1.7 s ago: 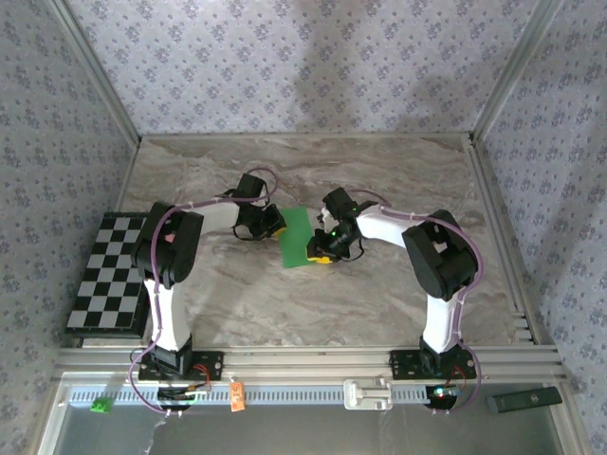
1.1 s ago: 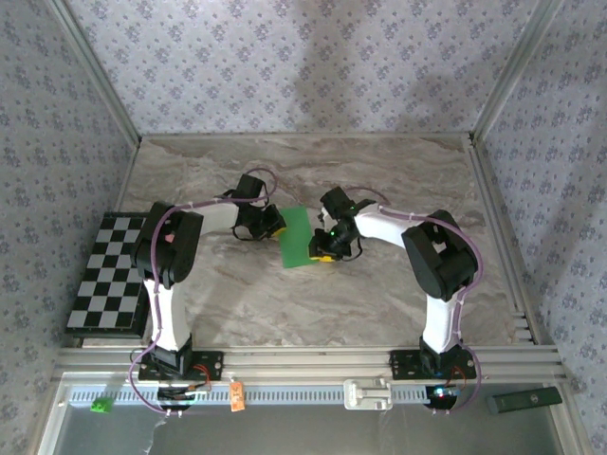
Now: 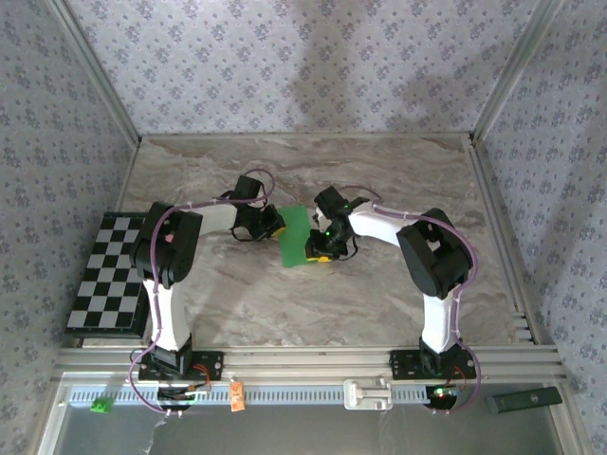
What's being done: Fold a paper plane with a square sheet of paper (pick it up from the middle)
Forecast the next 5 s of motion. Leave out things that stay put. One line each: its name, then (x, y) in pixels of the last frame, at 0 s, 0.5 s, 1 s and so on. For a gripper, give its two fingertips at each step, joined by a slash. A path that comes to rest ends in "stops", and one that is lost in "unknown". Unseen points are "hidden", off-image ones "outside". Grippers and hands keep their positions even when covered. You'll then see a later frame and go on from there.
robot's right gripper: (310, 258)/(318, 259) (310, 255)/(317, 257) (308, 252)/(313, 254) (313, 254)/(315, 255) (317, 252)/(317, 252) (315, 246)/(316, 246) (302, 238)/(303, 238) (300, 234)/(300, 234) (298, 236)/(298, 236) stops

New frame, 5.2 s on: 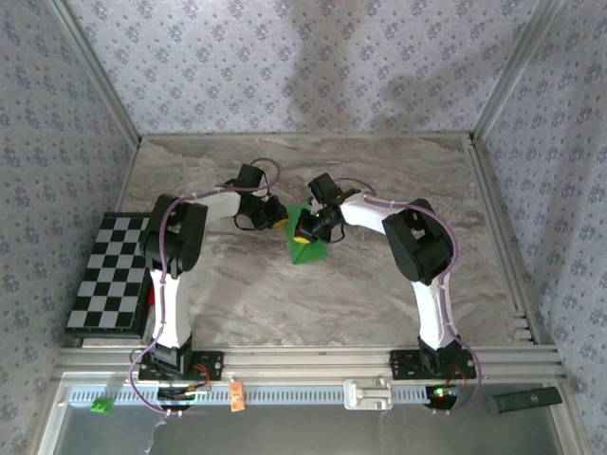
robot's left gripper: (285, 222)/(287, 221) (285, 222)/(287, 221) (285, 222)/(288, 220) (286, 222)/(288, 221) (285, 222)/(288, 220) (272, 219)/(278, 215) (275, 231)/(278, 228) (290, 237)/(291, 236) stops

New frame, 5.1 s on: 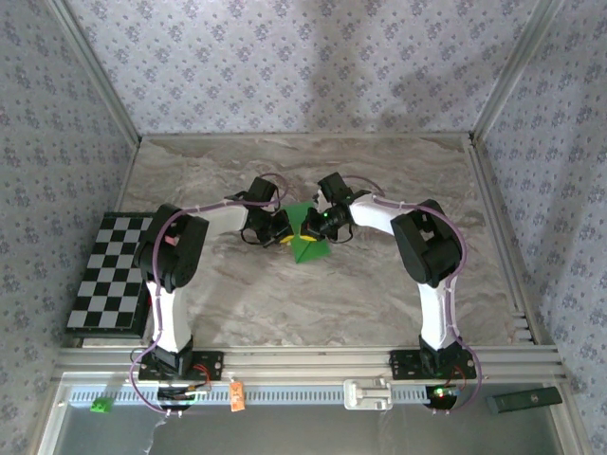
robot's left gripper: (291, 238)/(291, 238) (291, 237)/(291, 237) (292, 236)/(292, 236) (290, 231)/(293, 229) (298, 243)/(300, 241) (302, 247)/(303, 247) (300, 252)/(301, 251) stops

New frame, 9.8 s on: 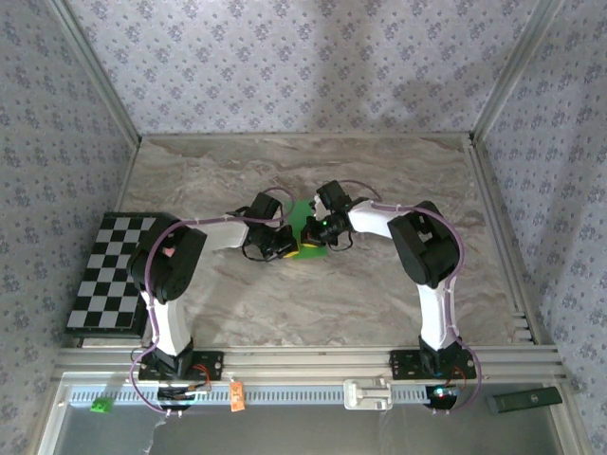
robot's left gripper: (296, 252)/(296, 252) (296, 250)/(296, 250) (295, 250)/(295, 250) (293, 250)/(294, 250) (294, 249)/(294, 249) (294, 249)/(294, 249) (300, 239)/(300, 238) (306, 242)/(306, 241) (302, 248)/(302, 248) (290, 261)/(290, 261) (295, 223)/(295, 223)
robot's right gripper: (303, 243)/(303, 243) (303, 243)/(303, 243) (303, 242)/(303, 242) (312, 227)/(312, 227) (329, 211)/(329, 211) (312, 231)/(312, 231) (312, 232)/(313, 232) (313, 232)/(313, 232) (313, 232)/(314, 232) (313, 232)/(313, 232) (311, 219)/(319, 223)

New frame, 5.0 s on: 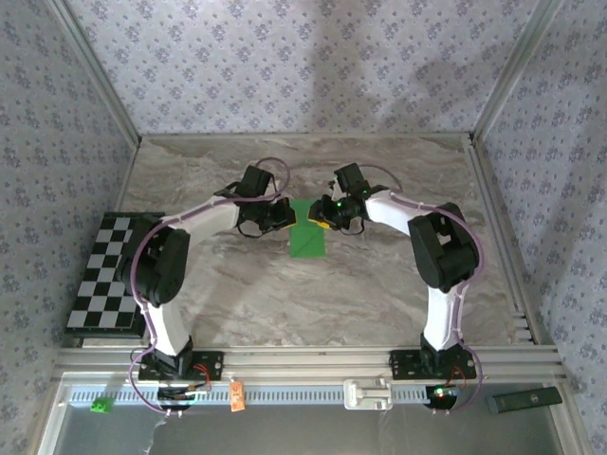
green folded paper: (306, 228) (306, 228) (306, 228) (306, 227) (306, 227) (306, 227) (306, 227) (305, 227) (305, 227) (302, 215) (296, 200)
robot's left gripper: (295, 223)/(295, 223) (301, 228)/(301, 228) (294, 232)/(294, 232) (292, 233)/(293, 233) (293, 233)/(293, 233) (293, 233)/(293, 233) (293, 233)/(293, 233) (292, 233)/(292, 233) (285, 232)/(287, 231) (260, 224)/(277, 204) (281, 218)/(292, 197)
robot's right gripper: (311, 218)/(319, 222) (320, 224)/(330, 231) (314, 227)/(324, 234) (311, 226)/(318, 231) (310, 226)/(318, 232) (310, 228)/(317, 234) (312, 229)/(319, 234) (308, 227)/(312, 231) (309, 230)/(310, 231) (306, 210)/(306, 210) (301, 194)/(301, 195)

